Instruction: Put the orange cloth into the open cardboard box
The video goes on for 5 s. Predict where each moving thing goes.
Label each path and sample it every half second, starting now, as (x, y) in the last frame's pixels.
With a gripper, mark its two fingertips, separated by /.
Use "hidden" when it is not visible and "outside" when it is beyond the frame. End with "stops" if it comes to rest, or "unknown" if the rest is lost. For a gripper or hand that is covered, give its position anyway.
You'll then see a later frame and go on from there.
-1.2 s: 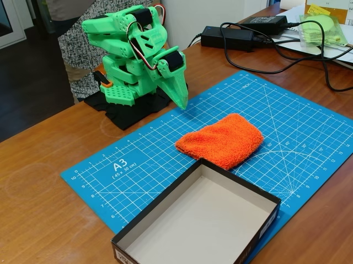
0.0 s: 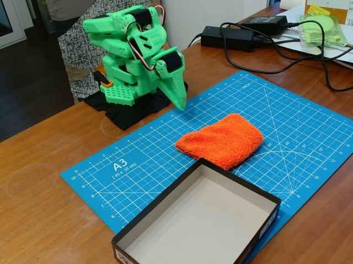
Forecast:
orange cloth: (222, 141) (222, 141) (222, 141) (222, 141) (219, 140) (212, 121) (197, 119) (169, 175) (209, 194) (208, 222) (207, 217)
gripper: (184, 109)/(184, 109) (184, 109)/(184, 109) (196, 104)/(207, 106) (190, 139)/(219, 162) (190, 151)/(209, 171) (192, 150)/(193, 151) (194, 106)/(195, 107) (145, 185)/(145, 187) (197, 201)/(198, 202) (190, 214)/(196, 225) (188, 174)/(194, 182)

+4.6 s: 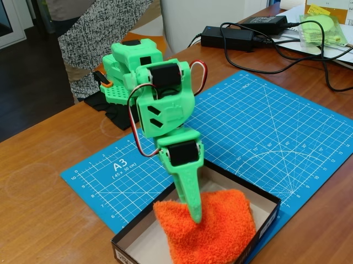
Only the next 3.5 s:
orange cloth: (206, 227) (207, 215) stops
gripper: (189, 212)/(195, 225) (189, 154)/(196, 159) (210, 78)/(224, 76) (170, 55)/(170, 55) (193, 90)/(193, 90) (187, 108)/(187, 108) stops

